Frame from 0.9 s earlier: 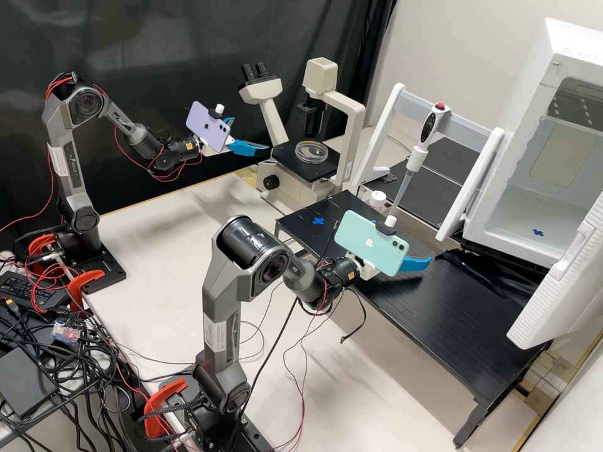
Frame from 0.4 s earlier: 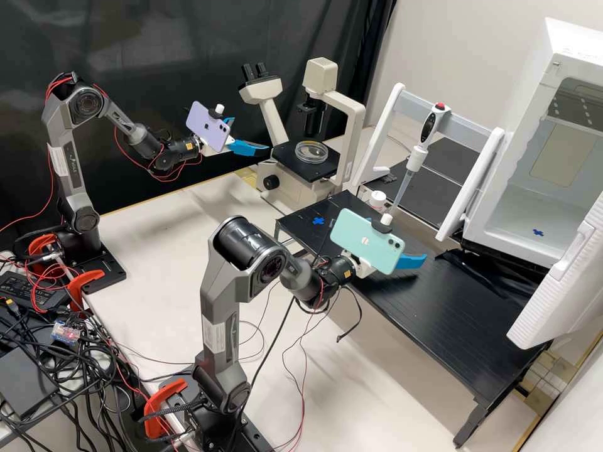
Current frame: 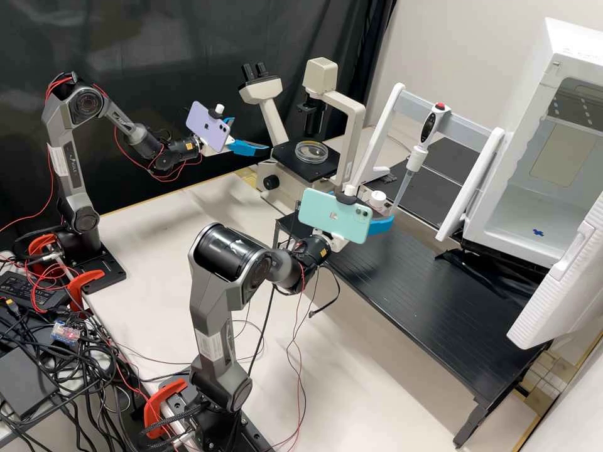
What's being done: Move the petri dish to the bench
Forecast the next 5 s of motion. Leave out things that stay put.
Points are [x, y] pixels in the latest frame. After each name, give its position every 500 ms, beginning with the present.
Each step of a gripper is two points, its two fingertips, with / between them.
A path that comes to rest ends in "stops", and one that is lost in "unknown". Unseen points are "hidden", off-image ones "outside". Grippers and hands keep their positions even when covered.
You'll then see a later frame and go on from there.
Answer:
robot's right gripper: [391, 218]/[332, 192] [343, 158]/[282, 151] [336, 148]/[279, 141] [344, 163]/[291, 148] [343, 170]/[292, 153] [333, 162]/[282, 151] [326, 164]/[292, 155] [319, 164]/[295, 157] [316, 167]/[293, 161] [320, 170]/[296, 163] [325, 174]/[301, 166]

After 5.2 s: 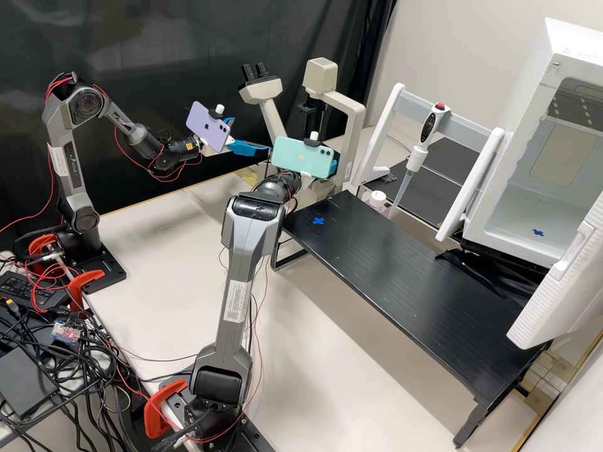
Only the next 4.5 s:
clear petri dish: [318, 158] [308, 167] [320, 202] [321, 215] [321, 219] stops
robot's right gripper: [327, 174]/[303, 166] [321, 176]/[294, 168] [337, 207]/[310, 198] [338, 217]/[310, 208] [349, 225]/[302, 209] [356, 227]/[295, 210] [379, 217]/[315, 186] [398, 230]/[336, 188] [423, 245]/[367, 202] [435, 285]/[386, 247]

